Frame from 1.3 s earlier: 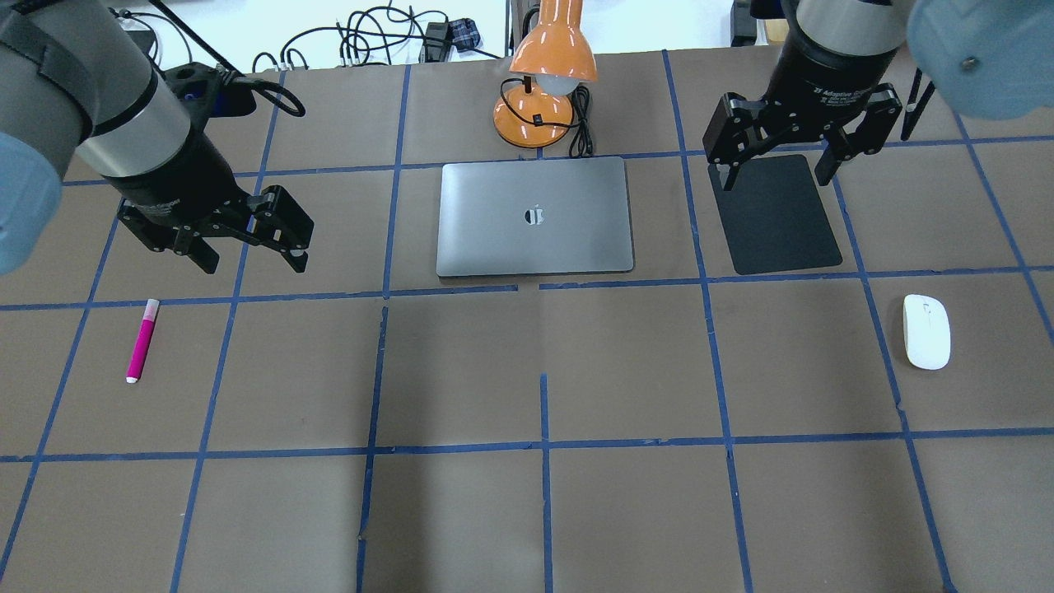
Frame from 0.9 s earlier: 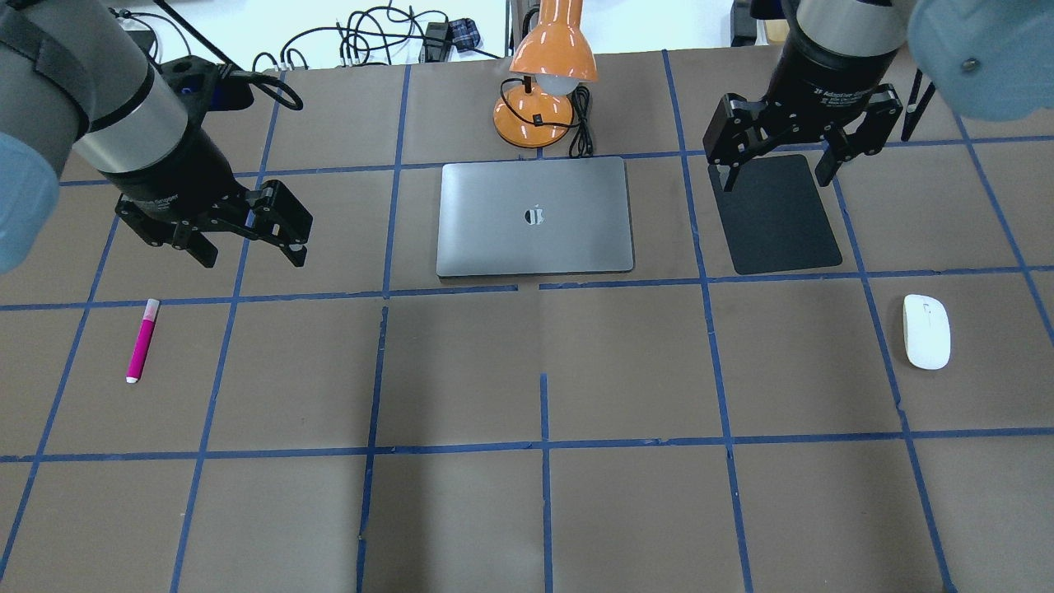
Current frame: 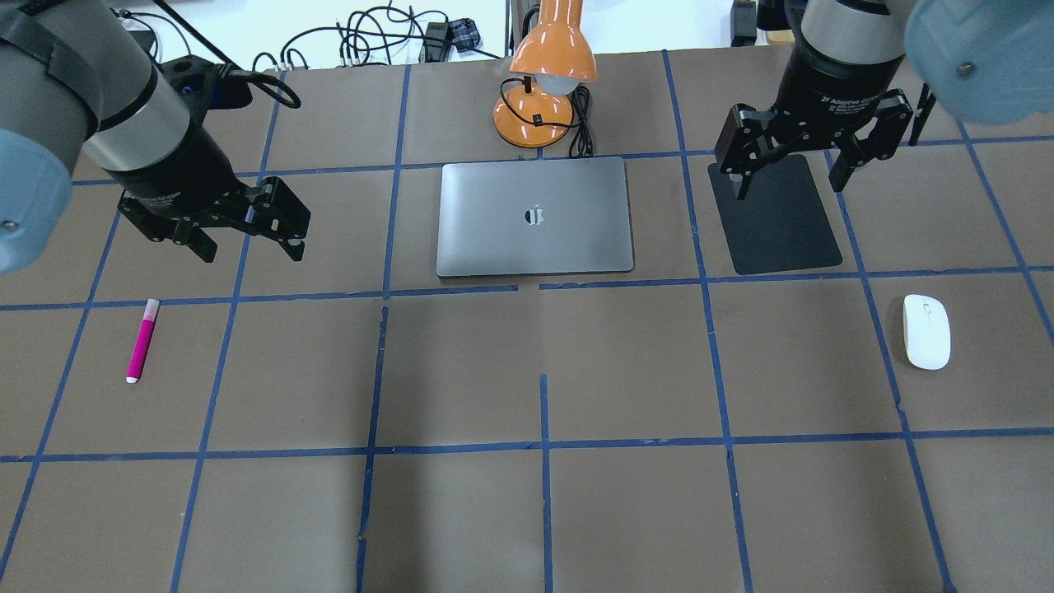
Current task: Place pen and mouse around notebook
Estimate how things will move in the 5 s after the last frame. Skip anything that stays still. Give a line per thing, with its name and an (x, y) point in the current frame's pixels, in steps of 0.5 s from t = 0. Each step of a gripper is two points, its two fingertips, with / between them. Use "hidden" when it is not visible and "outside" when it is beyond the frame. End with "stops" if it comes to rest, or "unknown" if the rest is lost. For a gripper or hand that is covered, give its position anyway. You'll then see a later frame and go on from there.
white computer mouse: (926, 331) (926, 331) (926, 331) (926, 331) (926, 331) (926, 331) (926, 331) (926, 331) (929, 330) (911, 297) (861, 225)
robot's left gripper: (218, 256)/(298, 254) (179, 258)/(260, 250) (153, 262)/(232, 249) (94, 267)/(165, 256) (52, 310)/(113, 303) (72, 333)/(129, 326) (117, 321)/(172, 316) (115, 320)/(166, 319) (119, 327)/(161, 326) (130, 329)/(153, 329) (139, 331)/(150, 331)
robot's right gripper: (741, 193)/(829, 186) (744, 191)/(831, 185) (819, 172)/(903, 168) (899, 237)/(972, 238) (906, 303)/(970, 303) (906, 324)/(969, 324) (905, 327)/(969, 327) (896, 326)/(958, 328) (897, 333)/(946, 334) (915, 312)/(956, 313) (875, 220)/(916, 217)

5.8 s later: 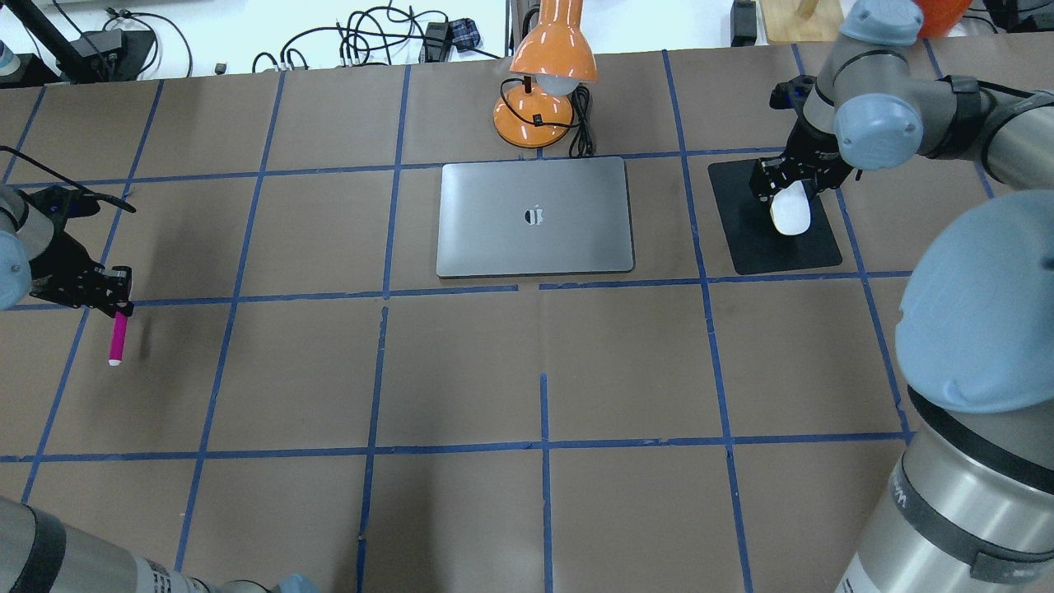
pink pen: (120, 321) (174, 278) (279, 259) (389, 272) (471, 295) (522, 312) (535, 321) stops
robot's left gripper: (121, 313)/(132, 312) (163, 271)/(174, 267) (271, 254)/(280, 246) (380, 269)/(387, 260) (461, 300)/(466, 291) (508, 316)/(512, 306) (522, 326)/(524, 316) (524, 328)/(526, 318) (524, 332)/(526, 319) (506, 332)/(524, 284) (431, 270)/(475, 229)
robot's right gripper: (766, 206)/(800, 202) (760, 211)/(795, 208) (755, 191)/(808, 186) (771, 142)/(834, 137) (750, 156)/(828, 148) (736, 199)/(819, 187) (743, 170)/(828, 159) (734, 164)/(818, 155) (733, 169)/(818, 159) stops

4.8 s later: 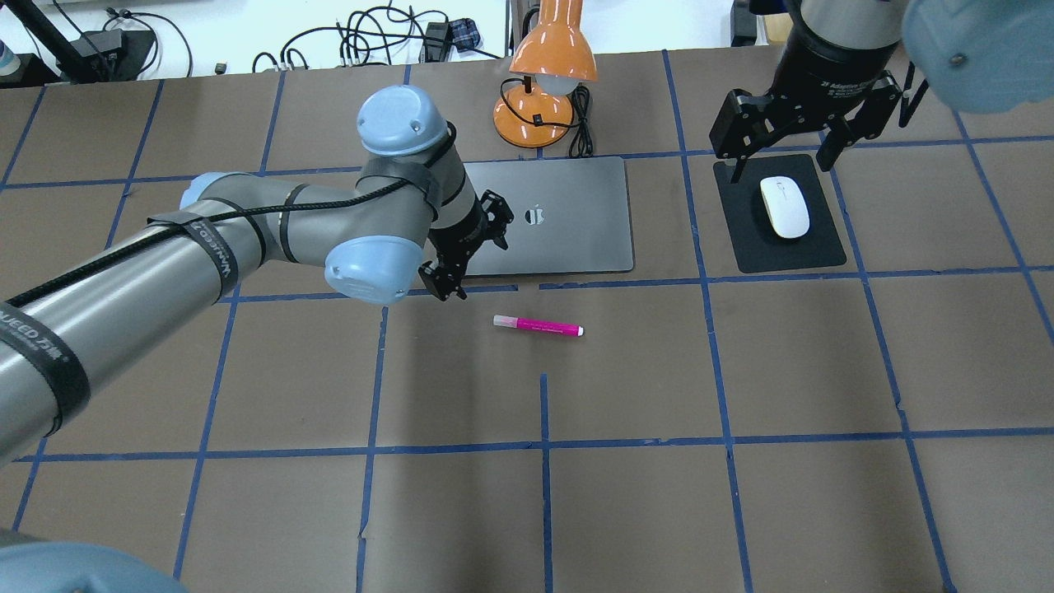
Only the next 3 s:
robot's left gripper: (463, 294)/(500, 248) (366, 215)/(425, 183) (283, 183)/(357, 174) (240, 203)/(320, 201) (213, 235)/(292, 232) (199, 245)/(281, 241) (196, 254)/(279, 251)

